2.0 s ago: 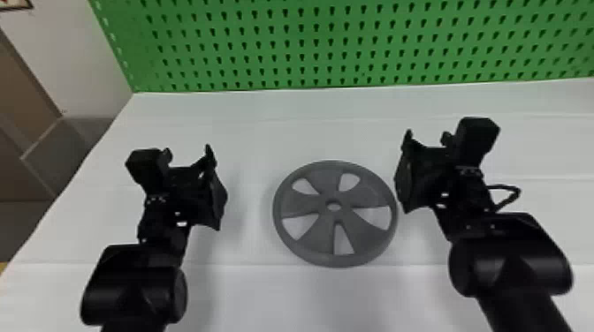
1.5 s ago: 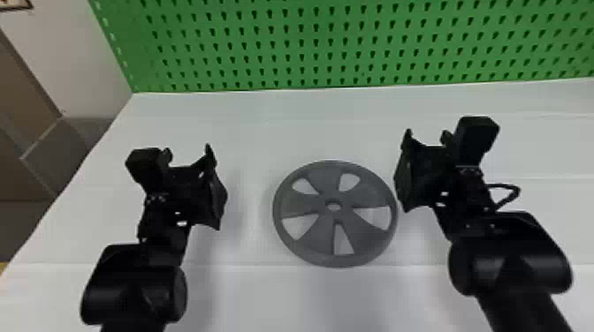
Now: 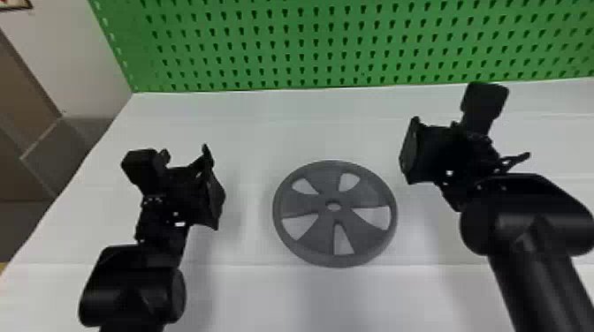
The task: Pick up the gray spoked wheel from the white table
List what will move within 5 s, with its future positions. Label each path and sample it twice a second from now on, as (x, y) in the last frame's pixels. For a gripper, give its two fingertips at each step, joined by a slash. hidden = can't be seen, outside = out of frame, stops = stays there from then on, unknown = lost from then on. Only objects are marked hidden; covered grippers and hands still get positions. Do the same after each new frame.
robot's left gripper: (175, 153)/(211, 149) (175, 152)/(210, 149) (175, 153)/(211, 149) (177, 151)/(213, 148) (178, 146)/(214, 144) (182, 142)/(218, 140) (183, 142)/(220, 140) (183, 142)/(220, 140) (184, 144)/(220, 142) stops
robot's right gripper: (418, 121)/(451, 126) (421, 114)/(457, 111) (420, 131)/(453, 130) (416, 155)/(448, 155) (420, 175)/(452, 176) (433, 179)/(466, 182) (432, 188)/(465, 189) (424, 200)/(456, 202) (409, 196)/(443, 200) (394, 193)/(427, 200) (381, 198)/(413, 206)

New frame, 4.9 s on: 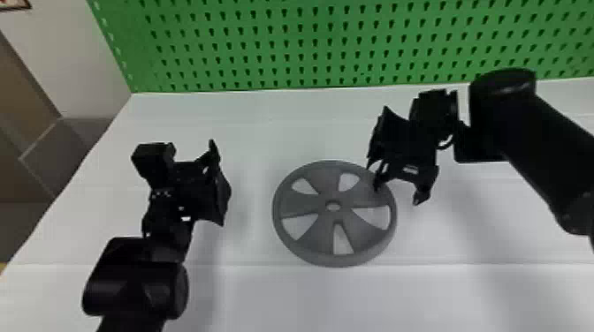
robot's right gripper: (383, 195)/(415, 204) (379, 203)/(411, 211) (380, 203)/(412, 211) (378, 208)/(411, 214) (378, 206)/(410, 213) (376, 208)/(407, 216) (381, 213)/(413, 221) (376, 220)/(407, 227) stops

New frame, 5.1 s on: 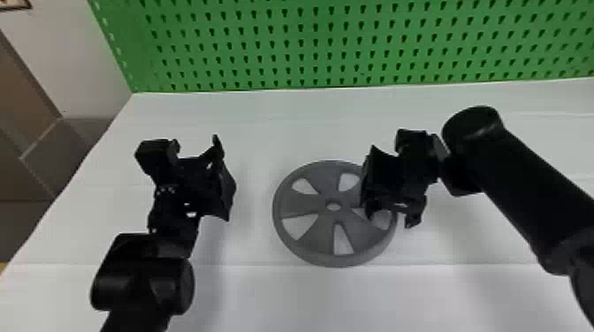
gray spoked wheel: (335, 212) (335, 212) (335, 212) (335, 212) (335, 212) (334, 218) (334, 218) (336, 211) (341, 188) (348, 173) (353, 140)
robot's right gripper: (374, 220)/(406, 226) (376, 221)/(408, 226) (375, 224)/(405, 229) (378, 224)/(407, 229) (387, 227)/(401, 229) (394, 227)/(398, 227) (393, 227)/(398, 228) (396, 222)/(401, 222) (402, 195)/(406, 196) (407, 181)/(411, 182) (415, 148)/(420, 148)

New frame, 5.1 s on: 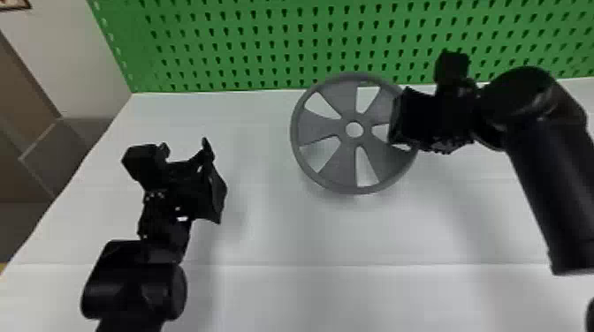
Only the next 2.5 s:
gray spoked wheel: (355, 133) (358, 127) (364, 121) (369, 111) stops
robot's right gripper: (414, 143)/(418, 144) (417, 132)/(421, 132) (423, 125)/(427, 125) (434, 118)/(439, 118) stops

